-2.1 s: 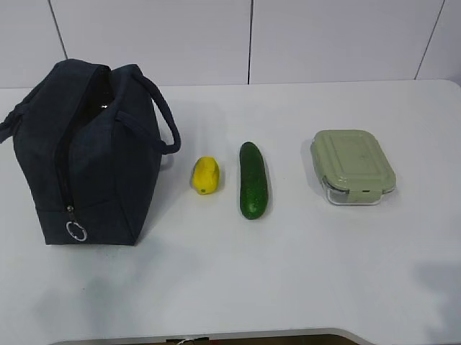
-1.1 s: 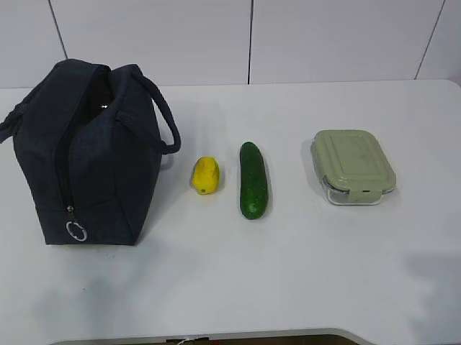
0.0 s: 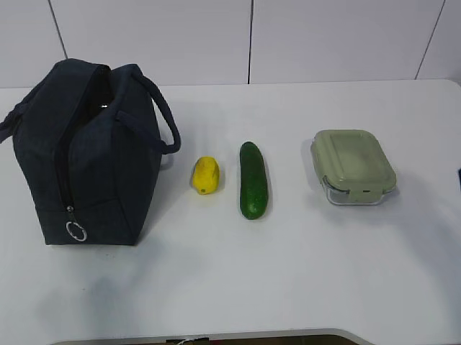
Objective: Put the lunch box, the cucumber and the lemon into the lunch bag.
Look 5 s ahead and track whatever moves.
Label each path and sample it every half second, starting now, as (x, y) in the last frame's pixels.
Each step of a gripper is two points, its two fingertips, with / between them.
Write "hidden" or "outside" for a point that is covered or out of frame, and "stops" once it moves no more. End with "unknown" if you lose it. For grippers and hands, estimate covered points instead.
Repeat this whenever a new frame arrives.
robot's right gripper: outside (379, 131)/(404, 145) (392, 135)/(412, 153) (394, 121)/(413, 137) (400, 125)/(421, 138) (397, 132)/(419, 146) (384, 144)/(403, 159) (376, 150)/(393, 164) (372, 156)/(389, 170) (364, 156)/(379, 171) (360, 157)/(375, 173)

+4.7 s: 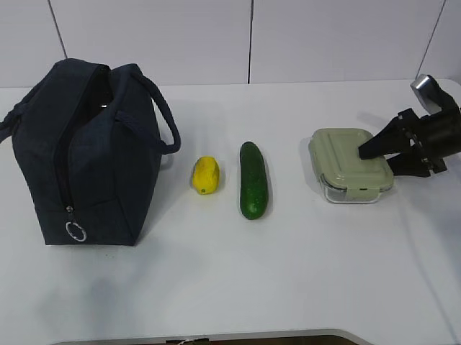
green-lidded glass lunch box: (351, 165) (347, 164) (346, 163) (345, 163) (344, 163) (344, 163) (344, 163) (343, 163) (338, 163) (331, 163) (328, 162)
robot's right gripper: (362, 157)/(377, 172) (358, 157)/(372, 173) (358, 157)/(370, 171) (358, 156)/(369, 170) (358, 156)/(369, 169) (358, 156)/(368, 169) (358, 156)/(368, 168) (358, 156)/(368, 169) (358, 155)/(368, 169) (344, 156)/(354, 169) (344, 154)/(354, 167)

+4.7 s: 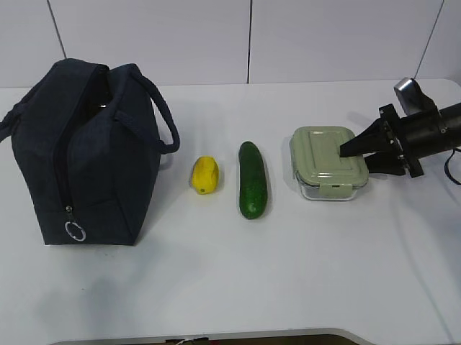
navy lunch bag: (88, 153) (88, 153) (88, 153) (88, 153) (88, 153) (88, 153) (88, 153) (88, 153) (88, 153) (88, 153) (93, 137)
green-lidded glass lunch box: (329, 163) (327, 160) (320, 158) (302, 152) (290, 124) (260, 101) (231, 92) (206, 88) (187, 83) (174, 76) (170, 68)
robot's left gripper: outside outside outside outside outside outside outside outside (3, 91)/(28, 85) (35, 113)/(52, 108) (65, 83)/(66, 82)
robot's right gripper: (344, 155)/(353, 169) (345, 152)/(355, 166) (331, 151)/(342, 164) (314, 143)/(326, 157) (307, 113)/(318, 128) (275, 87)/(285, 105) (254, 78)/(264, 98) (220, 77)/(231, 98) (206, 78)/(217, 100) (197, 66)/(207, 90) (196, 60)/(206, 85)

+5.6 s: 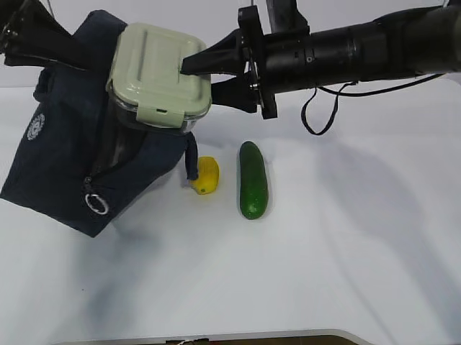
navy lunch bag: (94, 131) (98, 137) (101, 141) (100, 142) (102, 147) stops
green-lidded glass lunch box: (159, 78) (147, 96) (137, 112) (128, 123) (126, 133) (127, 132) (127, 135) (126, 142) (124, 148) (123, 153) (123, 156)
robot's left gripper: (85, 61)/(86, 60) (92, 55)/(92, 55) (95, 60)/(96, 60) (94, 61)/(94, 60) (105, 86)/(106, 86) stops
robot's right gripper: (184, 70)/(195, 93) (185, 97)/(196, 117) (152, 104)/(166, 122) (129, 112)/(144, 129) (135, 125)/(149, 142) (138, 124)/(153, 140) (139, 128)/(154, 145) (140, 133)/(156, 150) (140, 133)/(157, 151) (137, 131)/(154, 150) (137, 139)/(156, 153)

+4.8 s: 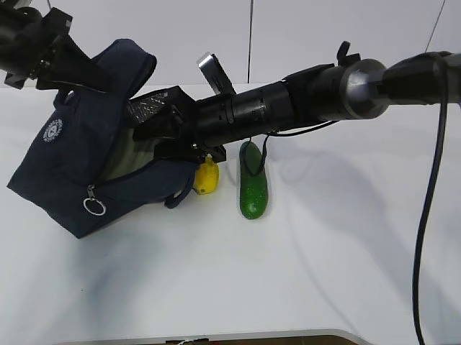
robot's left gripper: (105, 84)/(105, 84) (106, 87)/(106, 87) (106, 89)/(106, 88) (106, 91)/(107, 90) stops
robot's right gripper: (135, 138)/(153, 154) (145, 130)/(166, 141) (195, 134)/(219, 135) (228, 137)/(254, 135) (234, 127)/(267, 123) (232, 151)/(264, 147) (235, 149)/(267, 145) (234, 154)/(267, 152) (234, 169)/(266, 168) (239, 172)/(271, 169) (236, 174)/(269, 173)

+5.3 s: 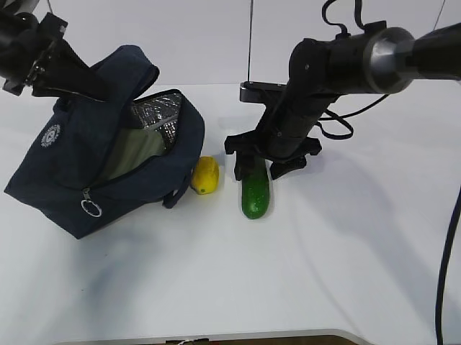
navy lunch bag: (106, 146) (105, 147) (104, 148) (103, 148) (102, 147) (104, 145) (104, 144) (103, 144) (98, 144) (89, 145) (89, 146)
green-lidded glass lunch box: (124, 157) (123, 157) (122, 158) (121, 158) (120, 158) (120, 158) (120, 158) (119, 158) (113, 157) (103, 158) (101, 159)
green cucumber: (255, 180) (259, 184) (238, 163) (203, 139) (169, 115) (151, 124) (144, 123) (138, 144) hidden hidden hidden
robot's left gripper: (105, 95)/(105, 94) (103, 97)/(104, 97) (96, 106)/(97, 106) (96, 106)/(96, 106) (96, 104)/(97, 104) (104, 93)/(105, 93) (105, 91)/(106, 91) (106, 91)/(106, 90) (79, 90)/(79, 90) (46, 105)/(47, 105) (43, 108)/(43, 108)
robot's right gripper: (237, 176)/(269, 175) (245, 181)/(265, 180) (223, 159)/(245, 162) (171, 129)/(192, 141) (156, 104)/(176, 118) (137, 112)/(156, 126) (131, 100)/(152, 115) (126, 95)/(154, 116) (122, 104)/(149, 122) (118, 108)/(146, 125) (164, 118)/(195, 123)

